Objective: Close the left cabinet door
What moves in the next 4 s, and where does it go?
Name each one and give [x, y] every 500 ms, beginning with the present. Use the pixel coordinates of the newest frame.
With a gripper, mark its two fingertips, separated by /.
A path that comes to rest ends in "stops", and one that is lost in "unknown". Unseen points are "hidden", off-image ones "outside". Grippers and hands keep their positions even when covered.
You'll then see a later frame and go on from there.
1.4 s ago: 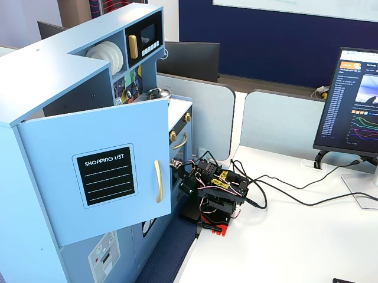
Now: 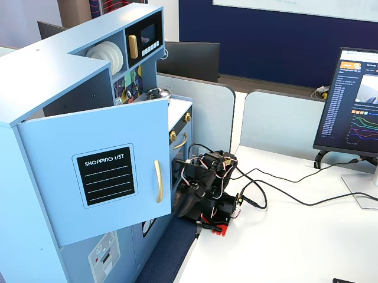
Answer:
blue cabinet door with shopping list: [102, 168] [102, 168] [101, 167] [95, 162] [77, 153] stops
black robot gripper: [174, 212]/[180, 216] [187, 213]/[196, 215] [171, 216]/[180, 219] [149, 198]/[156, 202] [119, 167]/[122, 173] [134, 171]/[136, 174] [159, 182]/[161, 184] [177, 192]/[178, 193] [179, 195]/[181, 196]

